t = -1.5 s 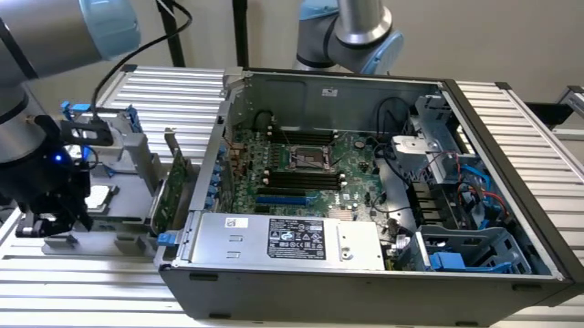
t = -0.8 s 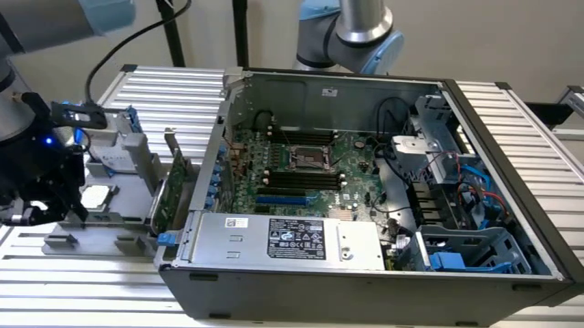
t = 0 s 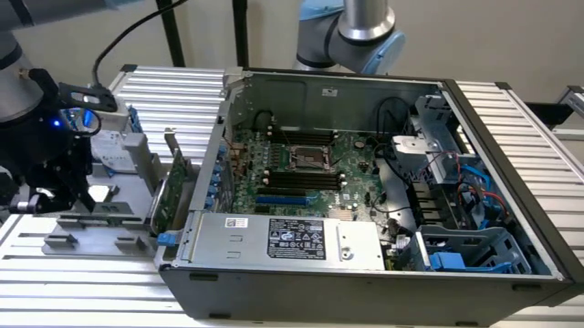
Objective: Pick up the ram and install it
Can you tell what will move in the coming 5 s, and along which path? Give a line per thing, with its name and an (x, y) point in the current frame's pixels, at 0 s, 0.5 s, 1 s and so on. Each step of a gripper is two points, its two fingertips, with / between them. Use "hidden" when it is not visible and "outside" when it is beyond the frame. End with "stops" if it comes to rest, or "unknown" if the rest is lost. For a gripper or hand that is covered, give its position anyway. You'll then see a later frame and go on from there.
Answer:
green RAM stick: (83, 209) (95, 199) (106, 188) (118, 178) (127, 168) (139, 159) (156, 154) (177, 155) (197, 155) (217, 156) (237, 158)
gripper: (85, 208)/(85, 208) (95, 201)/(95, 201) (106, 191)/(106, 191) (118, 180)/(118, 180) (131, 169)/(131, 169) (145, 157)/(145, 157) (164, 155)/(164, 155) (184, 155)/(184, 155) (204, 156)/(204, 156) (224, 156)/(224, 156) (243, 157)/(243, 157)

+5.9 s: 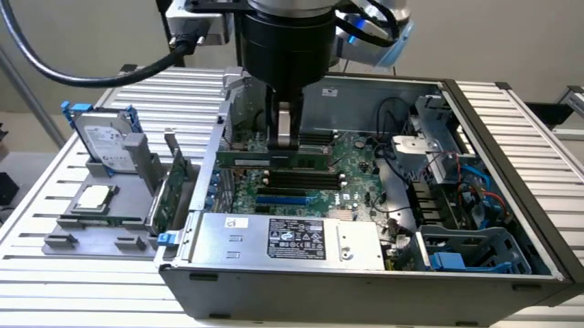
green RAM stick: (273, 160) (292, 161) (305, 155) (312, 145) (314, 137) (313, 130) (313, 126) stops
gripper: (279, 161)/(279, 161) (297, 164)/(297, 164) (311, 158)/(311, 158) (317, 147)/(317, 147) (319, 138)/(319, 138) (319, 132)/(319, 132) (317, 126)/(317, 126) stops

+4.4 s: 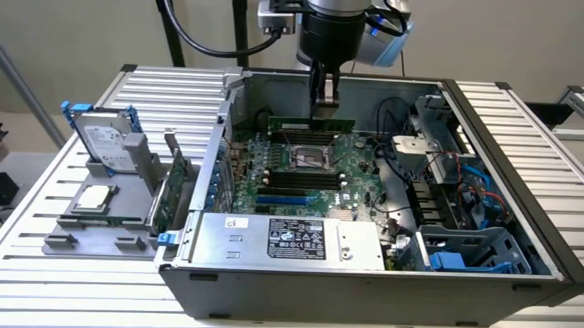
green RAM stick: (311, 125) (311, 125) (311, 125) (311, 125) (311, 127) (310, 131) (310, 135) (310, 139) (310, 143) (309, 147) (308, 150)
gripper: (315, 126)/(315, 126) (315, 126)/(315, 126) (315, 126)/(315, 126) (315, 126)/(315, 126) (315, 127)/(315, 127) (314, 132)/(314, 132) (313, 136)/(313, 136) (313, 140)/(313, 140) (314, 144)/(314, 144) (313, 148)/(313, 148) (313, 152)/(313, 152)

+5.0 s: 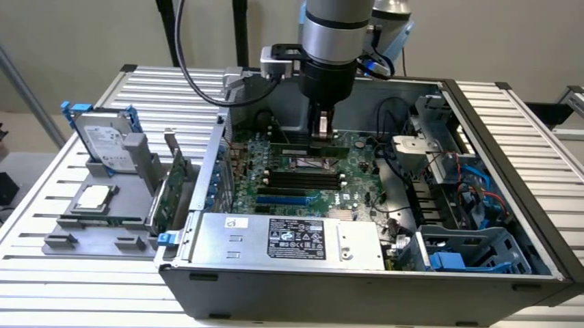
green RAM stick: (308, 150) (308, 154) (308, 159) (308, 162) (307, 165) (307, 169) (306, 171) (306, 173) stops
gripper: (313, 152)/(313, 152) (312, 156)/(312, 156) (311, 159)/(311, 159) (312, 163)/(312, 163) (311, 166)/(311, 166) (311, 169)/(311, 169) (310, 172)/(310, 172) (310, 175)/(310, 175) stops

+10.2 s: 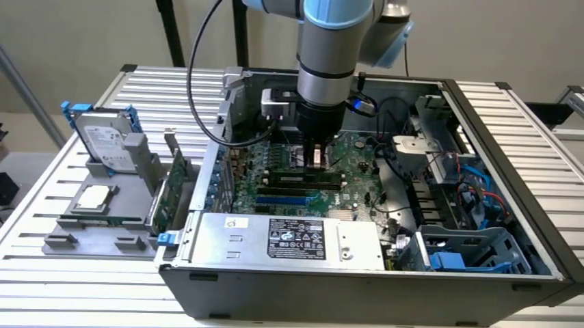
gripper: (308, 179)/(308, 179) (308, 179)/(308, 179) (308, 180)/(308, 180) (307, 159)/(310, 193) (308, 154)/(310, 188) (308, 148)/(311, 181) (308, 168)/(308, 168) stops

